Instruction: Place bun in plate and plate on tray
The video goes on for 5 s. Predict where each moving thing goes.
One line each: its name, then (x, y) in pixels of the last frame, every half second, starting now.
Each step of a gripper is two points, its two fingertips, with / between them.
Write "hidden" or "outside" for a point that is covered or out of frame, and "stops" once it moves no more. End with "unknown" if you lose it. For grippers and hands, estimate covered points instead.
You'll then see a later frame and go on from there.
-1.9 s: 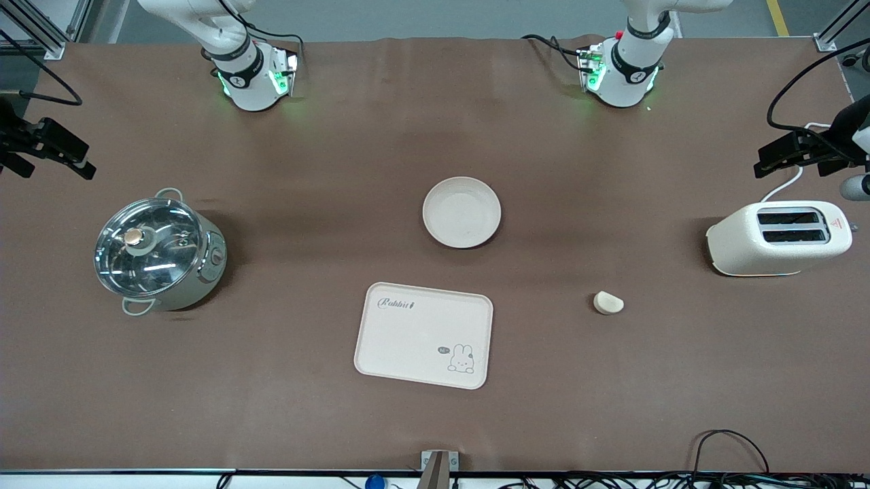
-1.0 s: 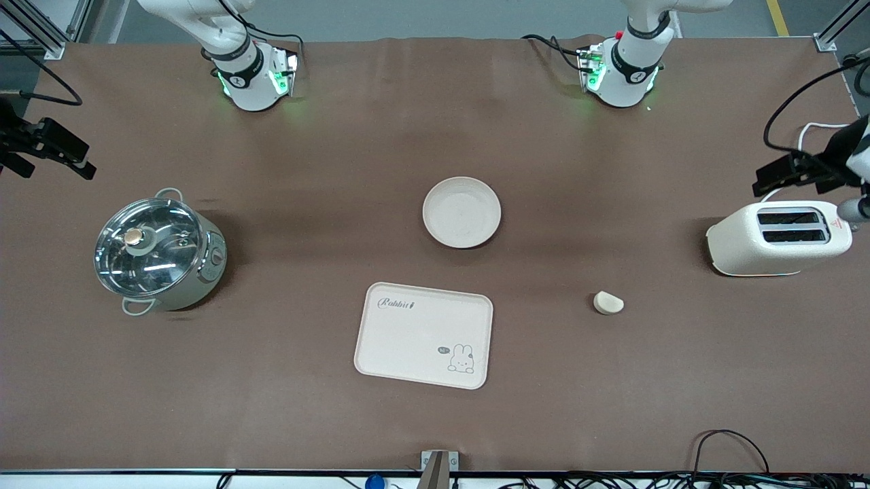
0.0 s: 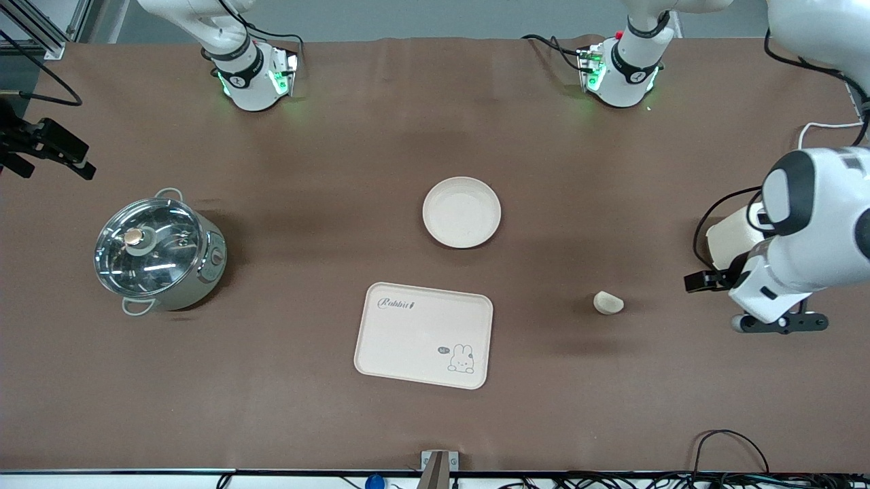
small white bun: (608, 303) (608, 303) (608, 303) (608, 303) (603, 302) (593, 298) (564, 285) (530, 272) hidden hidden hidden
robot's left gripper: (692, 287)/(739, 285) (635, 303)/(675, 300) (605, 309)/(641, 307) (592, 311)/(627, 309) (591, 312)/(622, 310) (587, 311)/(597, 311) (588, 306)/(594, 305) (516, 271)/(521, 269) (488, 246)/(494, 244) (470, 224)/(476, 223) (469, 227)/(474, 225)
robot's right gripper: (33, 172)/(90, 175) (32, 172)/(90, 175) (32, 172)/(89, 175) (32, 172)/(89, 175) (32, 172)/(89, 175) (32, 172)/(89, 175) (32, 172)/(89, 175) (32, 172)/(89, 175) (32, 172)/(89, 174) (33, 172)/(90, 174) (97, 184)/(148, 184)

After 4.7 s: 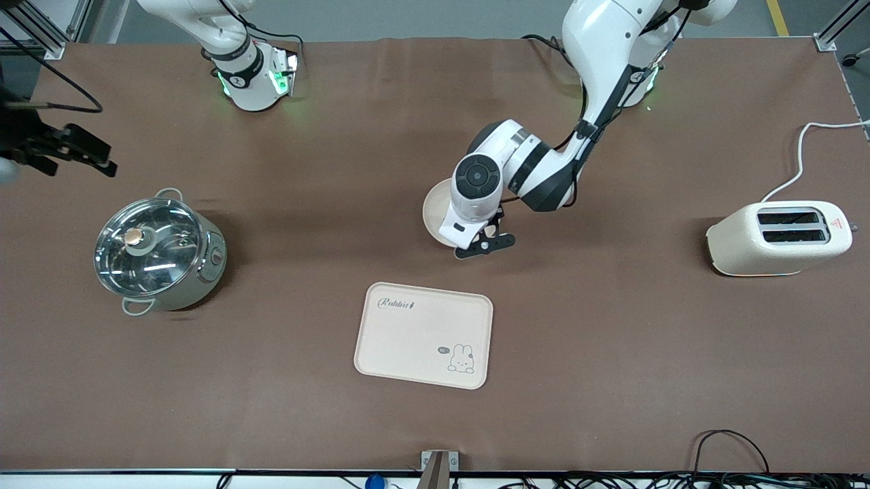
small white bun: hidden hidden hidden hidden (484, 216) (480, 226) (475, 239) (470, 253) (442, 299) (413, 345) (412, 348)
round cream plate: (461, 212) (461, 212) (461, 212) (461, 212) (461, 212) (461, 218) (461, 227) (461, 235) (434, 281) (406, 326) (405, 329)
robot's left gripper: (469, 226)/(475, 225) (464, 223)/(470, 221) (449, 222)/(470, 215) (442, 235)/(477, 222) (491, 290)/(527, 273) (592, 329)/(633, 317) (695, 302)/(741, 283) (738, 232)/(793, 216) (759, 216)/(811, 206) (718, 199)/(772, 193) (702, 192)/(758, 187)
robot's right gripper: (57, 171)/(112, 172) (140, 196)/(186, 192) (233, 231)/(272, 230) (320, 239)/(354, 239) (380, 221)/(411, 221) (406, 219)/(432, 219) (419, 220)/(427, 220) (423, 231)/(425, 231) (369, 298)/(370, 298) (365, 322)/(369, 323) (310, 334)/(340, 338)

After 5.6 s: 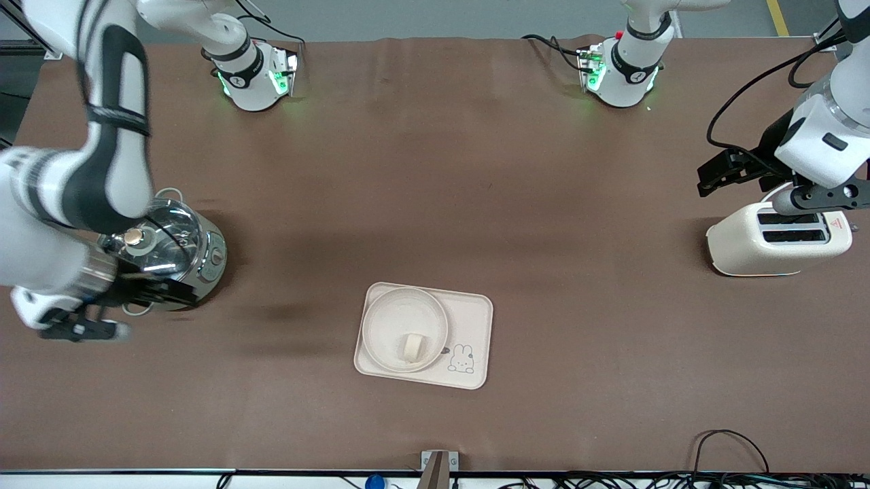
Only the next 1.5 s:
robot's right gripper: (147, 301)/(190, 301) (92, 262)/(142, 257) (68, 235)/(122, 228) (55, 199)/(110, 194)

